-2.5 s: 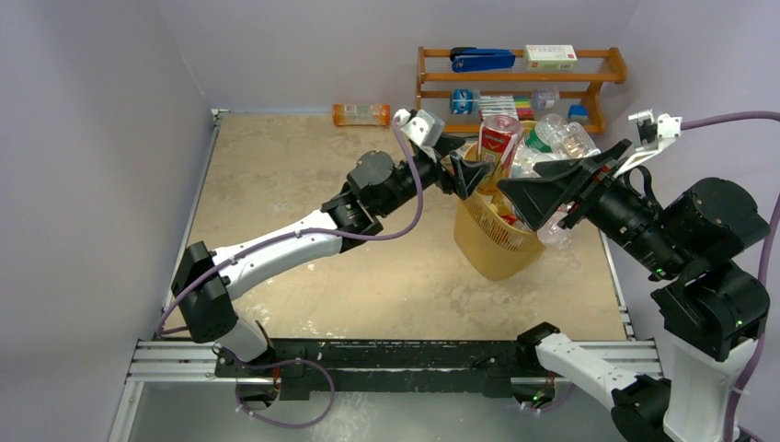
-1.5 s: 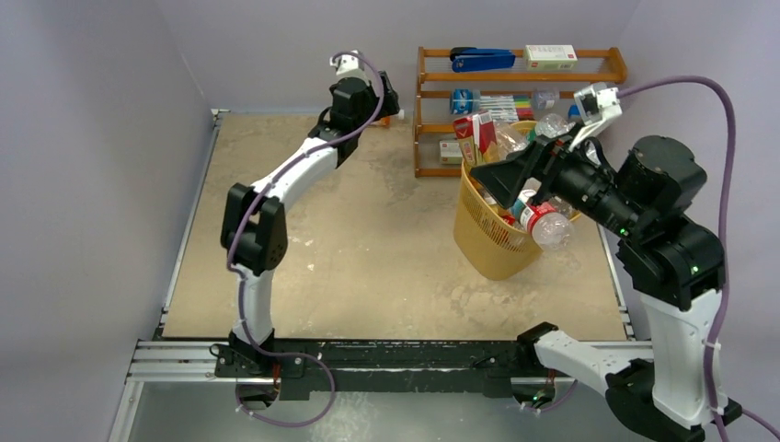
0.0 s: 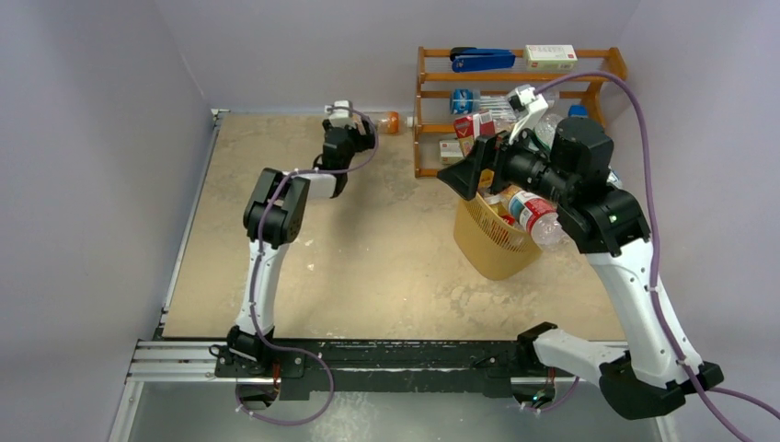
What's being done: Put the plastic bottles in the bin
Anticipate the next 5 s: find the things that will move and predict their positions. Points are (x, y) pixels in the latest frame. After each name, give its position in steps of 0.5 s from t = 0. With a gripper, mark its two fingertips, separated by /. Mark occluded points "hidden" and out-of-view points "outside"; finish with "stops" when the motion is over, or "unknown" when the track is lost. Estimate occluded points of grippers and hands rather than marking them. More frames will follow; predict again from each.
orange-label plastic bottle: (379, 122) (378, 122) (379, 119) (384, 128) (395, 139) (392, 138) (389, 136) (381, 141) (373, 137) (384, 166) (374, 177)
left gripper: (367, 120)/(369, 139) (364, 92)/(364, 113) (363, 104)/(362, 122) (373, 122)/(372, 139) (395, 133)/(402, 151) (385, 135)/(393, 152) (379, 136)/(388, 152) (369, 144)/(381, 161) (352, 148)/(372, 164) (357, 191)/(372, 201) (341, 203)/(359, 215)
right gripper: (436, 175)/(469, 151) (437, 177)/(470, 154) (429, 177)/(462, 150) (433, 181)/(466, 155) (444, 187)/(477, 170) (449, 192)/(481, 177) (455, 190)/(488, 175) (476, 201)/(510, 182) (482, 207)/(514, 187) (472, 184)/(502, 167) (447, 149)/(470, 134)

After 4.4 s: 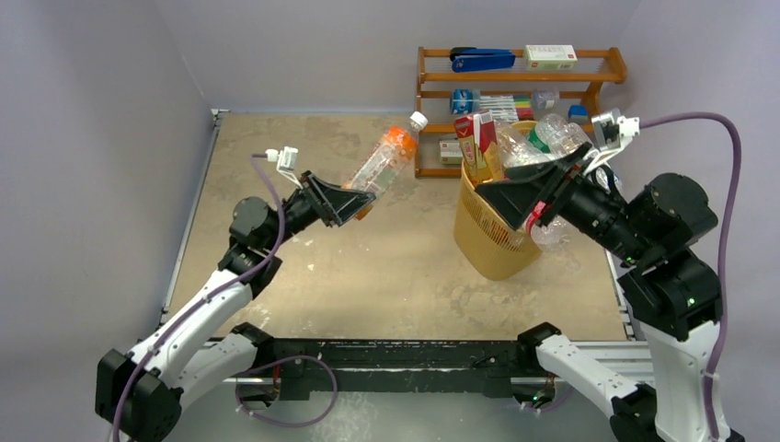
orange-label plastic bottle: (385, 165) (375, 176) (374, 179) (379, 178) (390, 180) (401, 183) (452, 152) (513, 143) (518, 151) (513, 161) (513, 166)
clear bottle with green and blue label: (589, 165) (589, 165) (590, 167) (592, 171) hidden hidden (590, 181) (592, 181) (585, 181) hidden hidden
clear bottle with red label: (537, 220) (537, 216) (536, 215) (534, 215) (534, 215) (535, 215) (536, 215) (536, 215) (536, 215) (557, 214) (569, 212)
left gripper: (360, 189)/(374, 199) (343, 201)/(361, 214) (340, 205)/(358, 218) (344, 204)/(363, 217) (354, 203)/(373, 217) (365, 202)/(383, 217) (383, 204)/(390, 216) (388, 208)/(395, 218) (397, 209)/(404, 215) (439, 181)/(445, 187) (451, 186)/(456, 192)
right gripper: (475, 188)/(506, 171) (450, 153)/(474, 138) (434, 141)/(453, 126) (419, 139)/(435, 124) (423, 139)/(431, 125) (428, 138)/(427, 127) (497, 131)/(487, 102) (556, 136)/(551, 100) (545, 134)/(541, 103) (530, 134)/(527, 107) (527, 139)/(522, 116)

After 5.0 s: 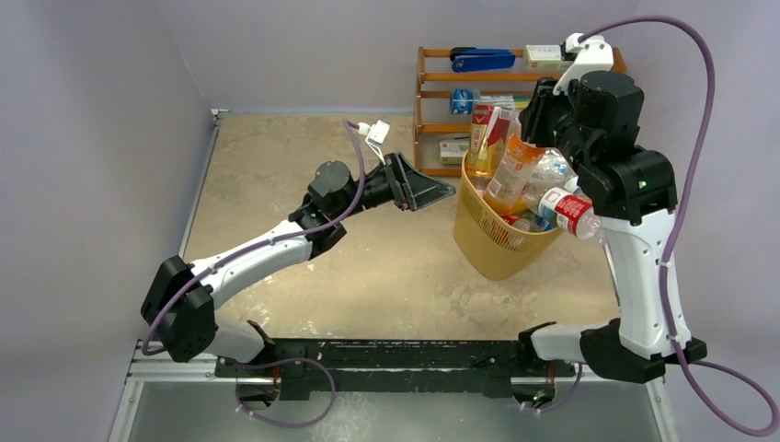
orange-label plastic bottle: (513, 166) (513, 165) (502, 158) (502, 158) (502, 158) (495, 159) (486, 160) (477, 158) (457, 147) (451, 150) (445, 152)
yellow mesh bin: (517, 211) (517, 211) (517, 211) (517, 211) (517, 211) (515, 213) (510, 215) (502, 213) (487, 205) (482, 205) (477, 205)
clear bottle with red label: (569, 212) (567, 214) (566, 214) (565, 214) (565, 214) (555, 219) (542, 224) (527, 226) (505, 218) (500, 217) (496, 216)
red and gold bottle: (489, 139) (489, 139) (486, 137) (486, 137) (486, 137) (482, 138) (476, 140) (474, 139) (470, 132) (463, 132) (457, 131)
left gripper: (451, 186)/(456, 192) (451, 186)/(456, 192) (449, 189)/(453, 195) (442, 195)/(446, 201) (436, 209)/(441, 215) (443, 218)/(448, 224) (445, 215)/(450, 221) (443, 204)/(448, 211) (430, 193)/(433, 200) (422, 190)/(424, 197) (413, 187)/(416, 194)
right gripper: (527, 139)/(522, 116) (551, 134)/(520, 110) (617, 109)/(591, 98) (644, 137)/(622, 123) (628, 165)/(608, 149) (609, 186)/(594, 167) (594, 201)/(584, 178) (579, 215)/(575, 186) (561, 212)/(561, 182) stops

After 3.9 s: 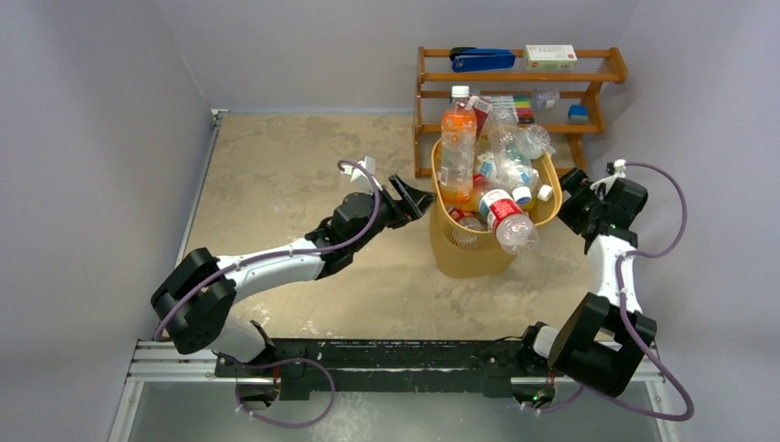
orange-label plastic bottle: (458, 147) (452, 149) (446, 152) (439, 154) (433, 157) (427, 160) (421, 162) (414, 165) (408, 168) (402, 170) (397, 172)
yellow mesh bin: (487, 205) (483, 205) (478, 205) (473, 204) (468, 204) (463, 204) (458, 204) (453, 203) (448, 203) (444, 203) (440, 203)
clear bottle with red label: (506, 219) (501, 217) (496, 216) (492, 215) (487, 214) (482, 212) (477, 211) (473, 210) (468, 209) (463, 207) (459, 206)
red and gold bottle: (470, 132) (464, 132) (457, 131) (451, 131) (444, 131) (438, 131) (431, 130) (425, 130) (418, 130) (412, 130) (407, 129)
left gripper: (431, 193)/(434, 200) (423, 190)/(425, 197) (414, 187)/(417, 194) (406, 185)/(408, 191) (397, 182)/(400, 188) (388, 179)/(391, 185) (380, 176)/(383, 182) (371, 174)/(374, 179) (362, 171)/(366, 176) (354, 168)/(357, 173) (347, 166)/(351, 171)
right gripper: (561, 212)/(561, 182) (562, 212)/(561, 182) (564, 211)/(561, 183) (566, 211)/(562, 183) (568, 210)/(562, 184) (569, 209)/(563, 184) stops

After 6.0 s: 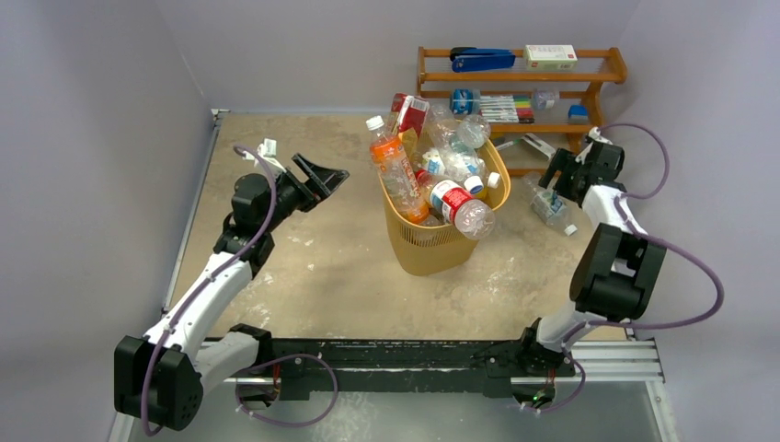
clear bottle with green and blue label: (551, 206) (542, 210) (528, 211) (538, 183) (573, 117) (545, 98) (446, 88) (425, 113) (419, 133) (433, 139) (429, 147)
left gripper: (345, 171)/(349, 175) (347, 174)/(351, 177) (347, 176)/(352, 179) (346, 177)/(351, 181) (341, 181)/(346, 185) (338, 183)/(343, 188) stops
right gripper: (555, 193)/(539, 184) (544, 203)/(528, 194) (532, 209)/(515, 201) (541, 191)/(525, 181) (572, 140)/(557, 118) (554, 132)/(529, 101) (461, 113)/(434, 88) (431, 138)/(411, 113) (417, 158)/(404, 133) (425, 167)/(416, 140) (421, 175)/(412, 151)

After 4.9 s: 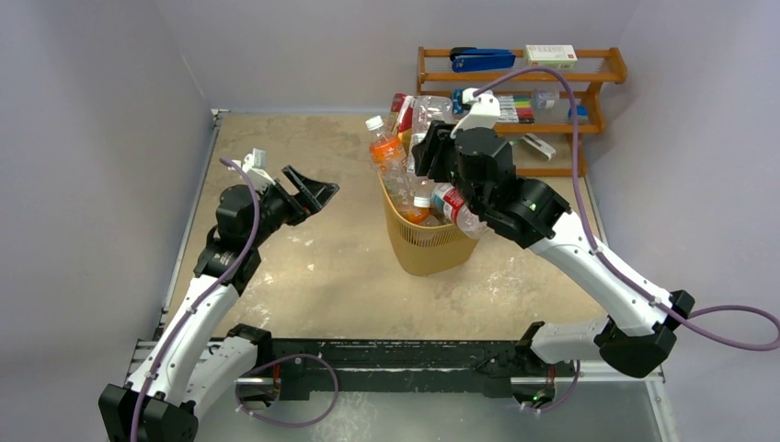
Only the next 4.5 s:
left gripper: (335, 184)/(339, 189) (335, 184)/(339, 189) (335, 184)/(339, 189) (327, 182)/(332, 187) (314, 172)/(319, 179) (286, 172)/(294, 178) (274, 182)/(282, 186) (262, 192)/(271, 194) (255, 197)/(264, 198) (255, 197)/(263, 197)
right gripper: (419, 175)/(412, 149) (435, 178)/(413, 167) (453, 172)/(426, 162) (530, 201)/(503, 184) (548, 179)/(526, 164) (557, 203)/(538, 191) (549, 211)/(532, 199) (541, 217)/(525, 207) (531, 219)/(513, 210) (531, 216)/(513, 207)

